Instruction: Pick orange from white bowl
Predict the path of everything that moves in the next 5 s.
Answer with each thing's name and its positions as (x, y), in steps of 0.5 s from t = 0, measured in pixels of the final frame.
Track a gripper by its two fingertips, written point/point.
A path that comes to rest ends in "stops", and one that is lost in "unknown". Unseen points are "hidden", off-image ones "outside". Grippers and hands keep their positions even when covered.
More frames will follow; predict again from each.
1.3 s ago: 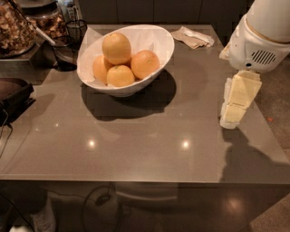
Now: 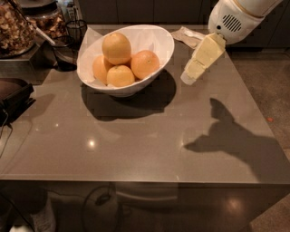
white robot gripper with yellow fingers: (186, 81)/(213, 29) (170, 75)/(196, 25) (147, 66)/(172, 19) (138, 61)/(162, 17) (128, 56)/(152, 14) (118, 52)/(141, 11) (106, 49)/(128, 10) (105, 49)/(128, 11) (104, 53)/(126, 15) (105, 56)/(124, 21) (105, 58)/(123, 24)

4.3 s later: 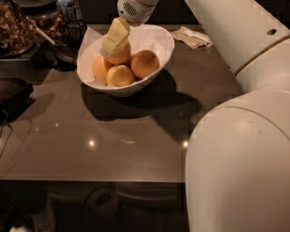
white robot gripper with yellow fingers: (104, 55)/(125, 19) (105, 58)/(124, 24) (106, 58)/(123, 26) (105, 59)/(122, 29) (106, 61)/(119, 35) (108, 61)/(117, 40) (108, 61)/(117, 40) (110, 56)/(119, 36) (109, 56)/(119, 36) (107, 58)/(117, 36) (100, 58)/(111, 35)

